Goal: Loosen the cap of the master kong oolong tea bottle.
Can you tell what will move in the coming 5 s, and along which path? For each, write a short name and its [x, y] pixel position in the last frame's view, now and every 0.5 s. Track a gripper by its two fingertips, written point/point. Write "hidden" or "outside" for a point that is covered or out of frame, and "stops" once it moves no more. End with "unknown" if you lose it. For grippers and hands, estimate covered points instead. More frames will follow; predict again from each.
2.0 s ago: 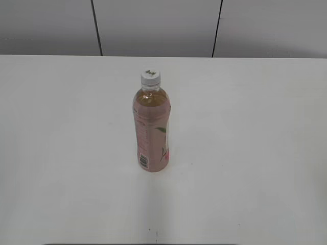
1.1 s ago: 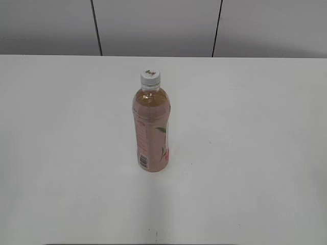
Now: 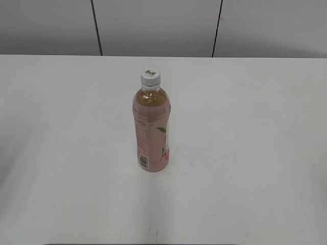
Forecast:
robot's left gripper: outside outside [47, 117]/[63, 125] [90, 124]/[111, 139] [113, 147]/[133, 167] [127, 127]/[147, 147] [140, 120]/[160, 139] [147, 109]/[167, 127] [152, 111]/[168, 127] [155, 114]/[167, 126] [155, 114]/[167, 126]

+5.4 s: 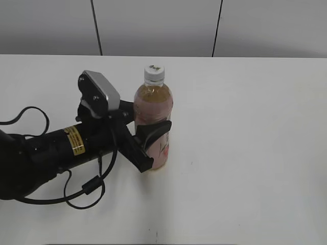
pink-labelled oolong tea bottle: [153, 122] [153, 122] [153, 122] [150, 125] [147, 128] stops
white bottle cap: [154, 72] [158, 73] [163, 74] [163, 80] [163, 86] [164, 88] [164, 88] [164, 89] [165, 89] [165, 90] [161, 89]
robot's left gripper: [157, 108]/[169, 121] [159, 108]/[170, 122] [159, 112]/[169, 127] [154, 117]/[164, 132] [151, 121]/[161, 136] stops
robot's right gripper: outside outside outside [281, 95]/[300, 105] [187, 88]/[209, 97] [161, 68]/[184, 83] [157, 77]/[178, 93] [151, 81]/[173, 96] [156, 83]/[171, 94] [159, 88]/[174, 94] [164, 97]/[167, 87]

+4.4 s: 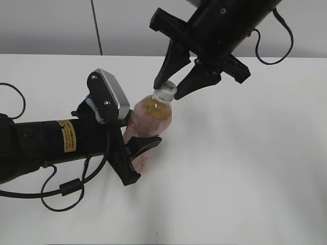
white bottle cap: [166, 90] [162, 89] [159, 88] [157, 86] [156, 86] [158, 87] stops
robot's right gripper: [158, 87]/[174, 94] [165, 97]/[170, 89] [163, 92]/[156, 77] [163, 88]/[151, 77] [171, 93]/[154, 80] [168, 74]/[146, 36] [144, 35]/[177, 46] [146, 82]/[180, 100] [143, 74]/[170, 90] [144, 78]/[168, 92] [147, 80]/[165, 91]

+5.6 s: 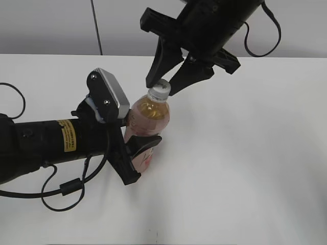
pink-labelled oolong tea bottle: [146, 128] [146, 129] [143, 129] [142, 129] [147, 111] [150, 106] [150, 115] [148, 123] [145, 125] [142, 126] [142, 126]
white bottle cap: [160, 89] [160, 91] [166, 82] [176, 76] [213, 77] [228, 96] [220, 124] [213, 147] stops
robot's left gripper: [150, 120]/[159, 136] [150, 121]/[159, 137] [149, 120]/[158, 136] [149, 120]/[158, 135] [154, 94]/[165, 108] [155, 112]/[166, 123] [155, 112]/[166, 123] [153, 115]/[163, 126] [149, 112]/[165, 130] [137, 124]/[154, 140] [125, 123]/[143, 140]
robot's right gripper: [151, 85]/[167, 90] [157, 94]/[162, 86] [166, 93]/[165, 80] [173, 82]/[171, 69] [213, 68]/[216, 56] [221, 121]/[227, 113] [212, 148]/[219, 141] [206, 149]/[220, 136] [203, 151]/[219, 139] [204, 148]/[220, 136] [206, 136]/[223, 124]

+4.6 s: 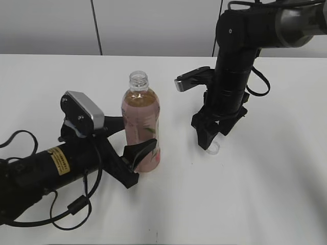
robot's left gripper: [136, 123]/[153, 140] [121, 126]/[139, 143] [72, 111]/[94, 119] [12, 107]/[34, 103] outside outside outside stops
robot's right gripper: [204, 146]/[219, 134] [207, 133]/[224, 122] [224, 129]/[244, 122] [257, 102]/[279, 99] [283, 114]/[308, 110] outside outside outside stops

